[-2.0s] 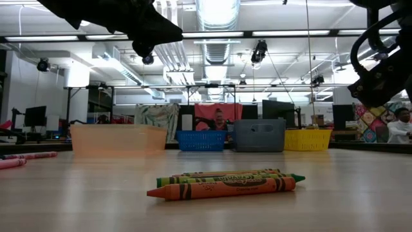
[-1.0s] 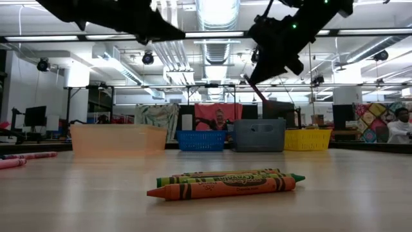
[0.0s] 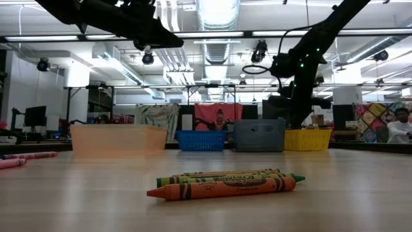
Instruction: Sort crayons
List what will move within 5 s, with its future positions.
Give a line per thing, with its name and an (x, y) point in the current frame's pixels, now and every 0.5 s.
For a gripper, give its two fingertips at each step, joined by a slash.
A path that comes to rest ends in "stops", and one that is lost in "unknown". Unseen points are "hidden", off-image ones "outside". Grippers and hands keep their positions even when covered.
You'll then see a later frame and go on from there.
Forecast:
robot's right gripper: (295, 129)/(295, 129) (295, 129)/(299, 129) (271, 90)/(274, 91) (278, 63)/(282, 67) outside outside outside outside outside outside outside

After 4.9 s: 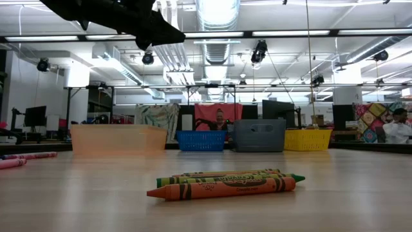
pink crayon: hidden hidden hidden hidden hidden hidden (406, 166) (362, 169) (337, 162) (319, 153) (288, 134)
robot's left gripper: (183, 39)/(184, 37) (183, 39)/(184, 38) (184, 33)/(185, 31) (184, 33)/(185, 31) (185, 29)/(186, 27) (185, 28)/(186, 26) (183, 40)/(184, 38) (176, 43)/(176, 41) (166, 41)/(166, 39) (163, 40)/(163, 38) (161, 45)/(162, 44)
robot's right gripper: outside outside outside outside outside outside outside (347, 140)/(370, 145) (314, 182)/(332, 181) (317, 170)/(317, 170) (276, 107)/(276, 107)

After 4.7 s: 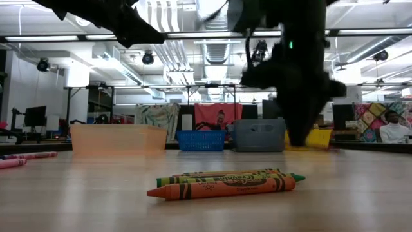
pink crayon: (312, 149) (272, 125) (240, 105) hidden hidden hidden hidden hidden hidden hidden hidden
robot's left gripper: (163, 41)/(163, 39) (161, 44)/(162, 43) (163, 50)/(164, 50) (165, 61)/(167, 61) (165, 61)/(167, 62) (170, 63)/(171, 62) (134, 81)/(136, 80) (98, 108)/(100, 108) (61, 127)/(65, 130) (51, 144)/(56, 147) (47, 147)/(52, 150)
robot's right gripper: (303, 148)/(303, 148) (260, 92)/(260, 92) (242, 113)/(242, 113) (253, 132)/(253, 132) (252, 130)/(254, 130) (243, 111)/(248, 111) (235, 56)/(238, 57) (239, 61)/(241, 62) (239, 68)/(242, 71) (237, 65)/(239, 67) (237, 65)/(239, 67)

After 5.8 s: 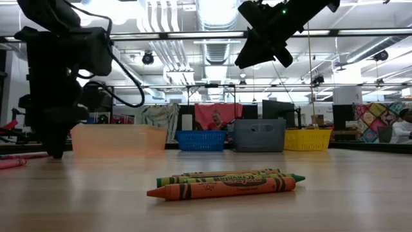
dark pink crayon: (26, 156) (26, 156) (26, 156) (52, 150) (77, 143) (113, 118) (172, 74) (210, 47) (215, 44) (220, 42) (223, 42)
robot's left gripper: (53, 154)/(57, 158) (55, 147)/(58, 149) (37, 151)/(42, 156) (60, 154)/(64, 156) (99, 152)/(99, 152) (144, 109)/(144, 109) (203, 36)/(203, 36) (226, 35)/(226, 35) (225, 29)/(225, 29) (226, 23)/(226, 23) (226, 20)/(226, 20)
robot's right gripper: (237, 65)/(239, 67) (237, 65)/(239, 67) (237, 65)/(239, 68) (237, 66)/(240, 68) (239, 69)/(241, 71) (240, 73)/(243, 74) (242, 74)/(244, 75) (235, 71)/(236, 72) (227, 62)/(229, 65) (218, 40)/(220, 44) (219, 39)/(219, 40)

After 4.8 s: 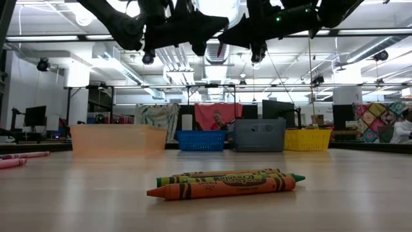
dark pink crayon: (223, 40) (229, 53) (249, 96) (253, 121) hidden hidden hidden hidden hidden hidden hidden
robot's left gripper: (226, 20)/(226, 20) (226, 25)/(225, 21) (210, 48)/(209, 41) (205, 50)/(204, 44) (203, 50)/(202, 44) (203, 55)/(201, 47) (172, 80)/(175, 76) (88, 89)/(92, 87) outside outside outside
robot's right gripper: (218, 39)/(219, 41) (223, 51)/(223, 51) (247, 99)/(248, 99) (253, 126)/(253, 126) (255, 129)/(256, 129) (250, 120)/(254, 120) (238, 85)/(241, 86) (232, 83)/(235, 85) (229, 81)/(231, 83) (223, 77)/(226, 79) (218, 70)/(220, 72)

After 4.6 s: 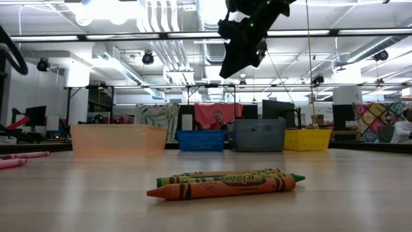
pink crayon: hidden hidden hidden hidden hidden hidden (145, 12) (180, 15) (178, 29) (187, 31) (189, 29)
robot's left gripper: outside outside outside outside outside (74, 22)/(74, 22) outside outside (181, 13)/(181, 13) (187, 19)/(187, 19) (190, 18)/(190, 17)
robot's right gripper: (222, 76)/(225, 78) (217, 69)/(219, 71) (216, 61)/(217, 64) (219, 54)/(219, 57) (229, 61)/(228, 63) (214, 85)/(214, 87) (193, 40)/(193, 47) (180, 35)/(183, 40) (181, 44)/(184, 48) (177, 32)/(181, 37) (179, 35)/(179, 36)

